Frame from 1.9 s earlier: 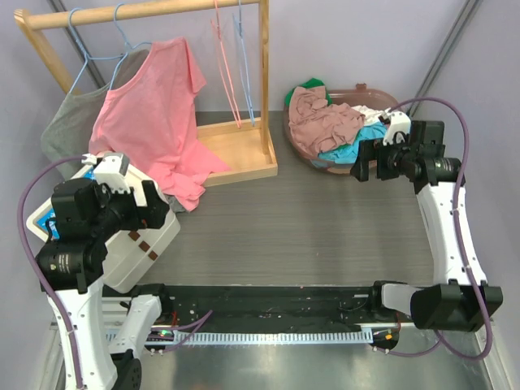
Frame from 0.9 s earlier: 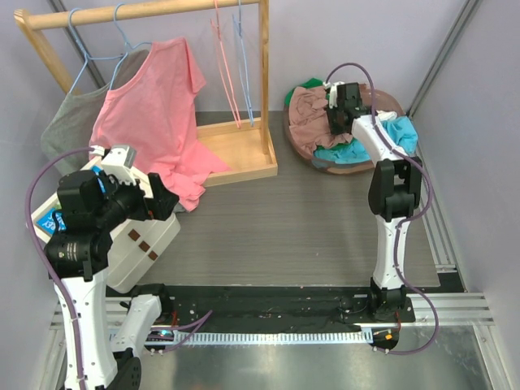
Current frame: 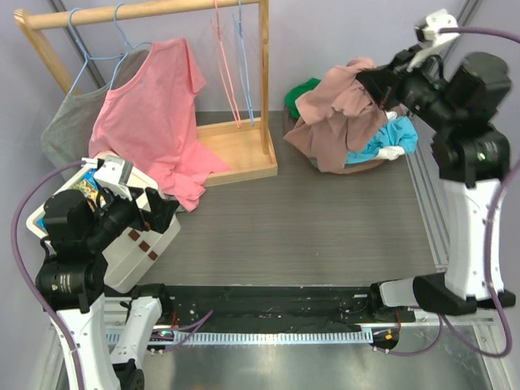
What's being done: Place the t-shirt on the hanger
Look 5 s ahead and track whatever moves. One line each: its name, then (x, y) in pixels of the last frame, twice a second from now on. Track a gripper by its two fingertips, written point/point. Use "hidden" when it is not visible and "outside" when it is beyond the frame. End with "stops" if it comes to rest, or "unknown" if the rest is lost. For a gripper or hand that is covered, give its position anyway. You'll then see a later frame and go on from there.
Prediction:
dusty pink printed t-shirt: (336, 118) (331, 220) (310, 268) (307, 270) (305, 271) (305, 271) (307, 269) (288, 220) (276, 196) (281, 236) (283, 256)
robot's left gripper: (146, 188)/(178, 198) (156, 185)/(186, 202) (177, 211)/(194, 238) (239, 227)/(245, 252) (297, 200)/(314, 216) (290, 201)/(305, 211) (294, 199)/(294, 199) (239, 155)/(239, 155) (178, 154)/(178, 155) (325, 264)/(325, 264) (270, 223)/(274, 241)
robot's right gripper: (360, 72)/(362, 72) (342, 120)/(345, 118) (330, 203)/(352, 198) (340, 218)/(357, 213) (360, 222)/(374, 219) (357, 233)/(367, 230) (363, 211)/(363, 211) (381, 136)/(381, 136) (318, 85)/(318, 85) (325, 177)/(325, 177) (321, 177)/(321, 177)

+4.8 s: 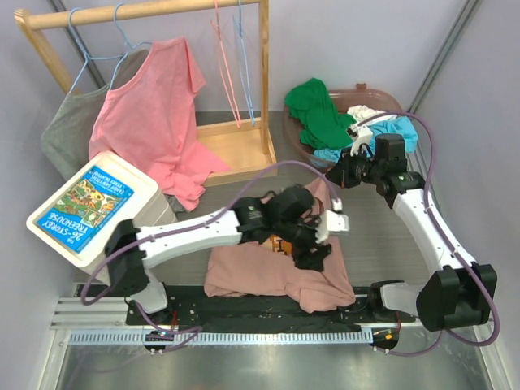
dusty pink printed t-shirt: (284, 257) (282, 256) (281, 255) (281, 255) (280, 255) (279, 248) (277, 240) (277, 243) (276, 252) stops
robot's left gripper: (323, 251)/(324, 269) (233, 238)/(235, 254) (242, 265)/(240, 276) (276, 259)/(274, 275) (235, 210)/(240, 228) (215, 242)/(216, 246) (219, 233)/(223, 251) (230, 220)/(233, 226) (234, 264)/(235, 280) (232, 212)/(234, 232) (236, 217)/(232, 235)
robot's right gripper: (326, 176)/(326, 176) (306, 183)/(306, 183) (285, 178)/(285, 178) (322, 186)/(338, 181) (321, 224)/(335, 220) (318, 246)/(319, 245) (307, 203)/(308, 203) (318, 213)/(333, 203) (317, 226)/(325, 218) (310, 231)/(317, 220) (313, 233)/(317, 225)

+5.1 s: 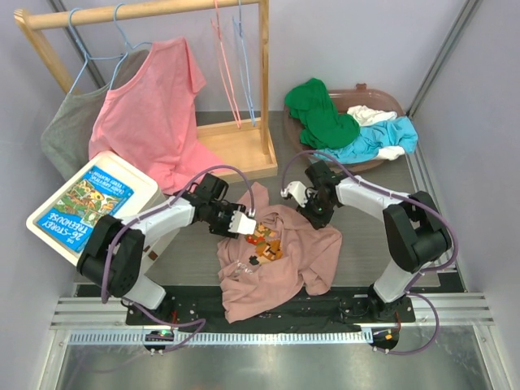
dusty pink printed t-shirt: (275, 253) (272, 218) (268, 183) (268, 210) (268, 246) (268, 252) stops
pink wire hanger: (226, 67) (226, 67) (226, 67) (226, 67) (226, 67) (226, 67) (226, 67) (226, 67) (225, 65) (221, 64) (211, 89)
robot's left gripper: (235, 218)/(231, 232) (227, 194)/(228, 194) (186, 145)/(186, 145) (191, 205)/(191, 205) (215, 233)/(215, 234) (211, 213)/(223, 230) (199, 123)/(229, 139) (224, 96)/(242, 94) (233, 85)/(241, 82) (235, 61)/(235, 61) (221, 109)/(222, 109)
robot's right gripper: (315, 228)/(317, 225) (317, 193)/(317, 193) (338, 102)/(339, 102) (349, 174)/(349, 173) (333, 224)/(333, 223) (323, 220)/(335, 202) (334, 184)/(359, 162) (335, 185)/(361, 165) (337, 187)/(362, 167) (338, 189)/(363, 168) (329, 168)/(355, 151)

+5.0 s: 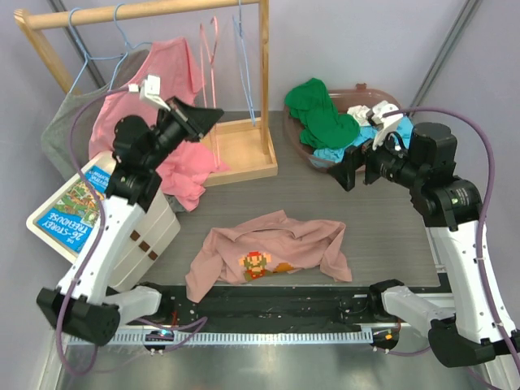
pink wire hanger: (210, 92) (207, 145) (204, 183) (232, 180) (267, 196) (276, 242) (275, 244) (275, 242) (284, 235) (303, 233) (310, 231)
robot's left gripper: (221, 109)/(222, 109) (210, 172)/(210, 172) (209, 192)/(210, 192) (211, 192)/(211, 192) (187, 195)/(211, 215) (222, 196)/(230, 229) (244, 243)/(242, 253) (241, 247)/(241, 248) (247, 237)/(248, 243) (222, 223)/(228, 250) (234, 232)/(230, 248)
robot's right gripper: (329, 168)/(355, 151) (247, 142)/(266, 137) (196, 165)/(215, 158) (197, 167)/(197, 167) (262, 181)/(262, 181) (278, 241)/(278, 241) (280, 248)/(280, 247) (273, 237)/(274, 215) (273, 227)/(273, 227) (300, 226)/(300, 225) (304, 228)/(304, 228)

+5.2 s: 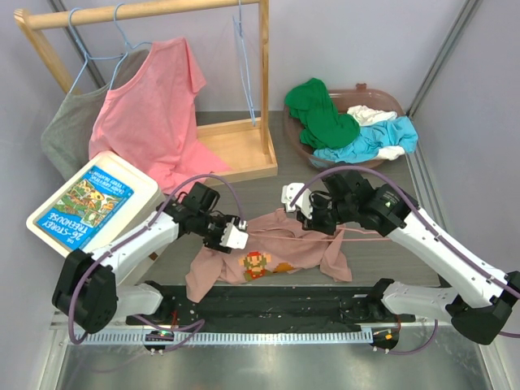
dusty pink printed t-shirt: (268, 252) (268, 252) (267, 250) (267, 250) (267, 249) (267, 249) (265, 248) (262, 247) (259, 245) stops
pink wire hanger: (310, 231) (305, 222) (304, 218) (304, 218) (303, 221) (301, 217) (291, 217) (277, 221) (263, 224) (256, 224) (256, 224)
robot's left gripper: (236, 232)/(231, 247) (234, 229)/(234, 229) (235, 223)/(235, 224) (234, 223)/(234, 224) (234, 223)/(234, 223) (235, 222)/(235, 222) (235, 220)/(235, 221) (239, 218)/(239, 219) (243, 216)/(243, 217) stops
robot's right gripper: (303, 226)/(303, 226) (300, 219)/(300, 218) (303, 215)/(303, 214) (303, 215)/(303, 214) (303, 219)/(303, 218) (296, 214)/(296, 214) (281, 214)/(281, 214) (262, 215)/(262, 215) (248, 218)/(248, 217) stops

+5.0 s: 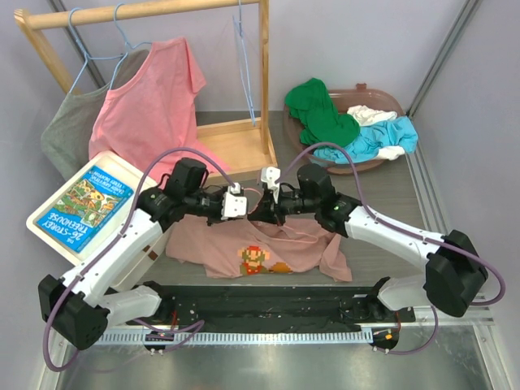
dusty pink printed t-shirt: (257, 244) (258, 242) (261, 245) (259, 245) (257, 245) (254, 245) (254, 245) (254, 246) (252, 243) (252, 241) (264, 236)
pink wire hanger: (256, 224) (251, 224) (244, 237) (243, 235) (241, 233) (240, 232) (243, 233) (246, 233) (242, 223) (241, 221) (255, 211)
robot's left gripper: (244, 213)/(244, 219) (242, 221)/(242, 221) (237, 232)/(236, 233) (236, 233)/(236, 234) (235, 232)/(235, 233) (231, 224)/(231, 225) (234, 232)/(234, 233) (240, 227)/(240, 228) (230, 217)/(230, 218) (220, 213)/(220, 214) (238, 201)/(238, 202)
robot's right gripper: (248, 216)/(248, 216) (245, 217)/(245, 215) (272, 206)/(284, 184) (268, 242)/(282, 223) (290, 227)/(291, 225) (292, 229)/(301, 219) (264, 244)/(276, 228) (269, 243)/(281, 230) (297, 223)/(297, 223) (304, 221)/(304, 221) (297, 214)/(306, 198)

